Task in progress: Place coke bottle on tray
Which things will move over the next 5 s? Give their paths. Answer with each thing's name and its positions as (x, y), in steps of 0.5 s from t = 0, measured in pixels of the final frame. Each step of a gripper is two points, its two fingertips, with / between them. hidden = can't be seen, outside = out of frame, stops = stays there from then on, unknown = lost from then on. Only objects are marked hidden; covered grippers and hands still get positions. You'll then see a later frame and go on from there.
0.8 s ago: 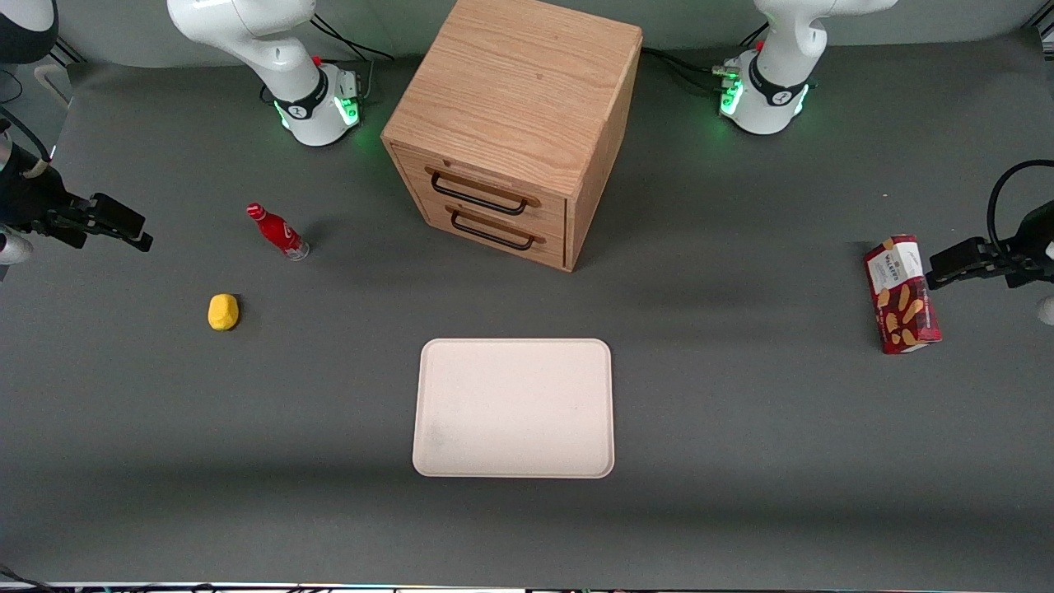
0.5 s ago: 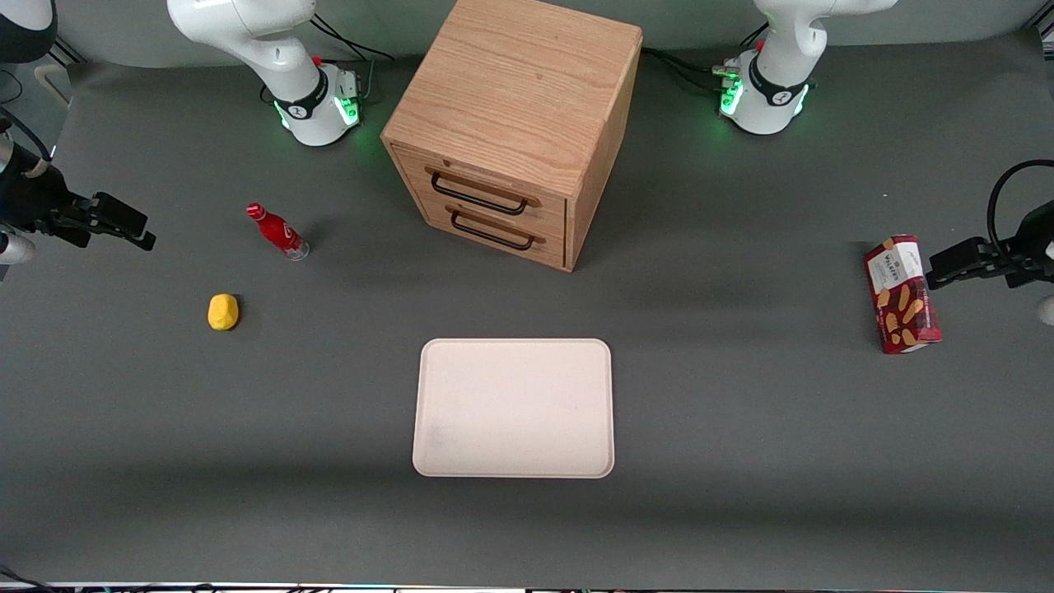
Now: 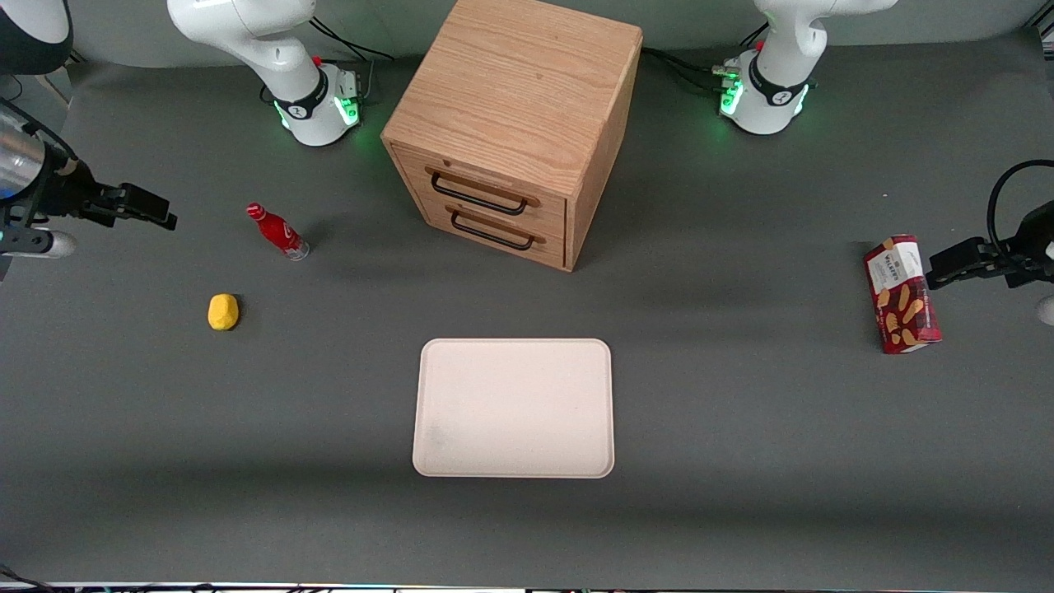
red coke bottle: (278, 232) (278, 232) (278, 232) (278, 232) (278, 232) (278, 232) (278, 234) (268, 242) (235, 261) (210, 278) (243, 313)
gripper: (117, 221)/(173, 224) (162, 182)/(212, 182) (202, 181)/(247, 179) (223, 207)/(267, 205) (234, 217)/(275, 217) (239, 216)/(276, 216) (253, 218)/(268, 218) (243, 224)/(257, 224) (204, 243)/(221, 244) (162, 257)/(183, 257) (201, 290)/(224, 286)

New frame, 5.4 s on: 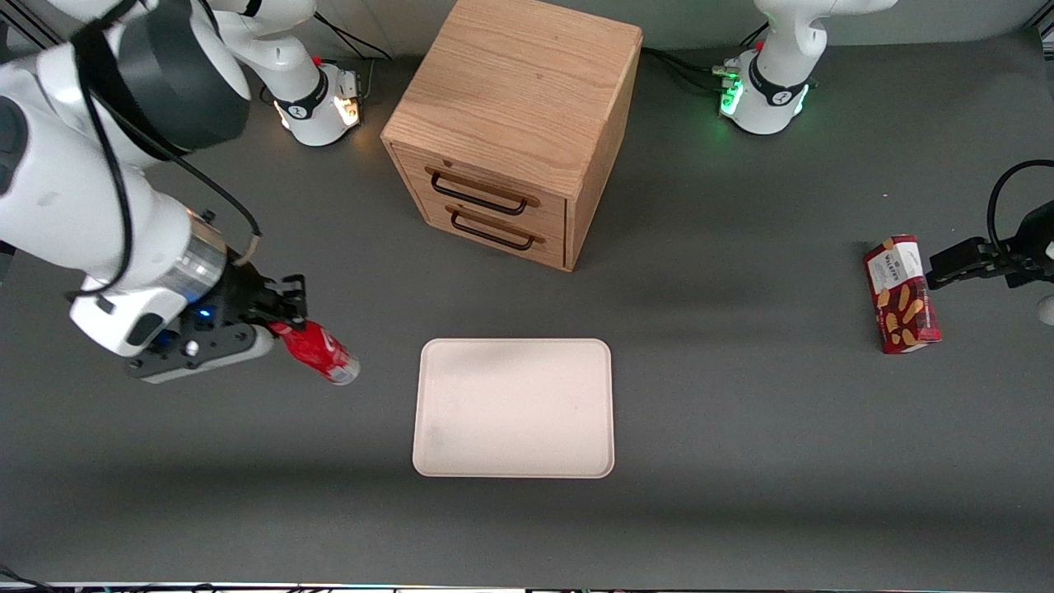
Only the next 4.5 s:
red coke bottle: (316, 349) (400, 391) (438, 412) stops
gripper: (279, 331)/(301, 325) (380, 377)/(399, 370) (411, 405)/(429, 399) (416, 411)/(433, 404) (410, 411)/(426, 405) (412, 416)/(434, 408) (400, 421)/(448, 405) (383, 416)/(434, 402) (273, 364)/(331, 361) (154, 246)/(212, 250)

